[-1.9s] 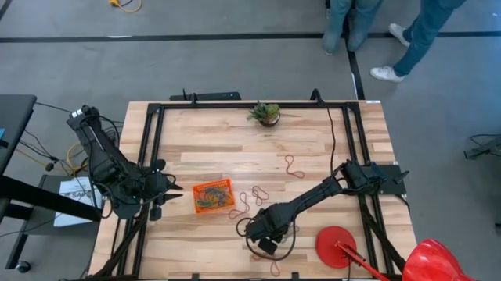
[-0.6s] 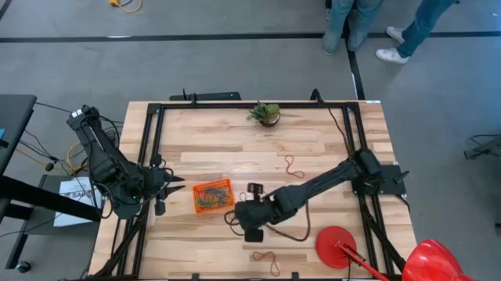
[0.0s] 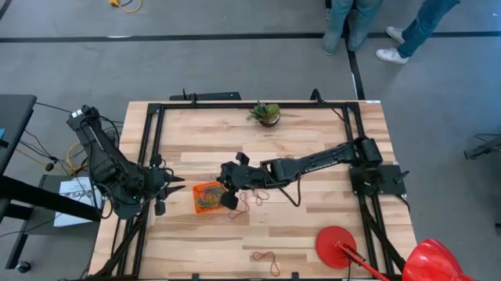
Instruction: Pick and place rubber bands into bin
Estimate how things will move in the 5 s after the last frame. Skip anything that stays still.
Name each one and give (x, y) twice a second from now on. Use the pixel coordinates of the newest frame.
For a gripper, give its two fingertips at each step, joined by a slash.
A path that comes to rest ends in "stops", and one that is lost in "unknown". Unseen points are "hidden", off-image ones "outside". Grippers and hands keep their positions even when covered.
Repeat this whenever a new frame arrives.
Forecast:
robot's left gripper: (185, 180)/(185, 185) (185, 181)/(185, 186) (185, 181)/(185, 186) (185, 181)/(185, 186) (185, 181)/(185, 186) (184, 184)/(185, 189) (193, 197)/(193, 202) (195, 201)/(196, 206) stops
robot's right gripper: (217, 181)/(217, 181) (216, 186)/(216, 186) (212, 191)/(212, 190) (213, 196)/(214, 192) (210, 193)/(211, 190) (213, 195)/(213, 191) (254, 208)/(255, 204) (258, 192)/(260, 189) (255, 198)/(257, 195) stops

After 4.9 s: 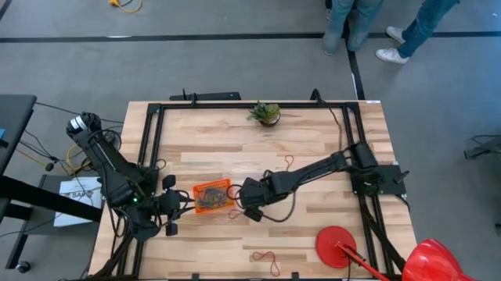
red rubber band: hidden (231, 198) (214, 196) stops
red rubber band: (294, 167) (294, 167) (294, 167) (294, 167) hidden (294, 167) (294, 167) (294, 167) (274, 169) (250, 172) (229, 177)
robot's right gripper: (256, 197)/(256, 197) (235, 192)/(235, 192) (214, 193)/(214, 193) (217, 198)/(219, 194) (246, 193)/(247, 187) (283, 168)/(286, 163) (289, 171)/(292, 167) (288, 174)/(291, 170) (287, 175)/(290, 172) (282, 172)/(282, 171) (226, 183)/(226, 183)

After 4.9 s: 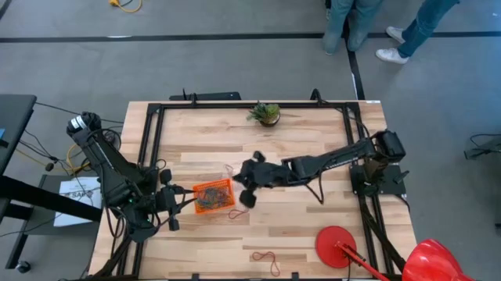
red rubber band: (231, 175) (220, 185) (208, 196) hidden hidden hidden (211, 195) hidden hidden hidden hidden
robot's left gripper: (196, 192)/(197, 197) (196, 191)/(197, 197) (196, 192)/(197, 197) (201, 190)/(202, 195) (228, 208)/(228, 213) (243, 220)/(241, 224) (247, 210)/(246, 215) (244, 207)/(244, 211) (237, 213)/(237, 213) (204, 186)/(204, 186) (206, 194)/(206, 195)
robot's right gripper: (235, 178)/(235, 178) (216, 193)/(216, 193) (212, 197)/(213, 193) (228, 208)/(229, 203) (258, 217)/(258, 212) (261, 221)/(260, 216) (260, 222)/(260, 217) (260, 222)/(260, 217) (260, 222)/(260, 217) (259, 220)/(259, 215) (257, 214)/(257, 209)

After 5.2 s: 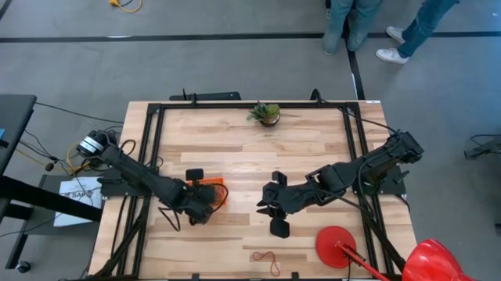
robot's left gripper: (206, 193)/(207, 195) (215, 196)/(216, 202) (227, 212)/(226, 218) (213, 212)/(213, 217) (208, 216)/(208, 222) (206, 215)/(206, 221) (206, 215)/(207, 220) (205, 217)/(205, 223) (207, 214)/(207, 219) stops
robot's right gripper: (257, 212)/(258, 207) (259, 211)/(259, 206) (258, 242)/(257, 238) (262, 260)/(263, 257) (269, 262)/(271, 258) (270, 248)/(272, 244) (266, 247)/(267, 243) (272, 251)/(274, 247) (272, 250)/(273, 247) (268, 254)/(270, 250) (272, 255)/(274, 253)

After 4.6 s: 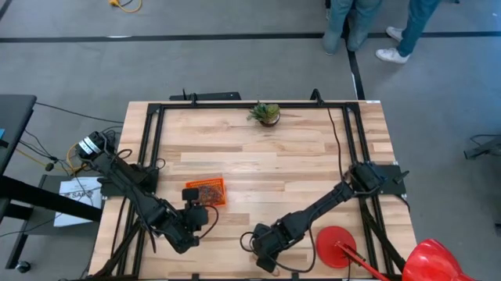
robot's left gripper: (208, 212)/(208, 217) (209, 211)/(208, 217) (209, 210)/(209, 216) (208, 207)/(208, 213) (208, 207)/(208, 213) (207, 208)/(208, 213) (207, 209)/(208, 214) (213, 194)/(215, 199) (211, 201)/(212, 206) stops
robot's right gripper: (268, 254)/(269, 250) (273, 255)/(274, 253) (272, 256)/(272, 256) (263, 258)/(263, 258) (262, 254)/(263, 252) (259, 251)/(260, 250) (269, 256)/(269, 253) (272, 252)/(273, 249) stops

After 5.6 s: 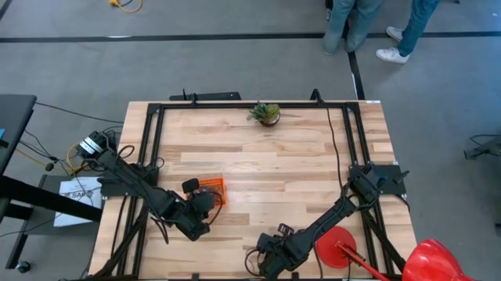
red rubber band: (261, 265) (261, 265) (261, 265) (257, 262) (246, 247) (229, 210) hidden hidden hidden hidden (202, 195)
robot's left gripper: (210, 201)/(212, 207) (210, 201)/(212, 207) (210, 201)/(212, 207) (210, 201)/(212, 207) (210, 201)/(212, 207) (211, 202)/(212, 207) (210, 203)/(211, 208) (210, 201)/(211, 207) (212, 196)/(213, 201) (198, 196)/(200, 201) (169, 157)/(171, 162)
robot's right gripper: (269, 254)/(272, 248) (267, 258)/(269, 251) (266, 260)/(268, 253) (266, 255)/(267, 252) (255, 242)/(255, 242) (229, 197)/(229, 197) (210, 191)/(210, 191) (207, 195)/(207, 195) (208, 197)/(207, 191) (235, 169)/(235, 162) (278, 157)/(280, 149)

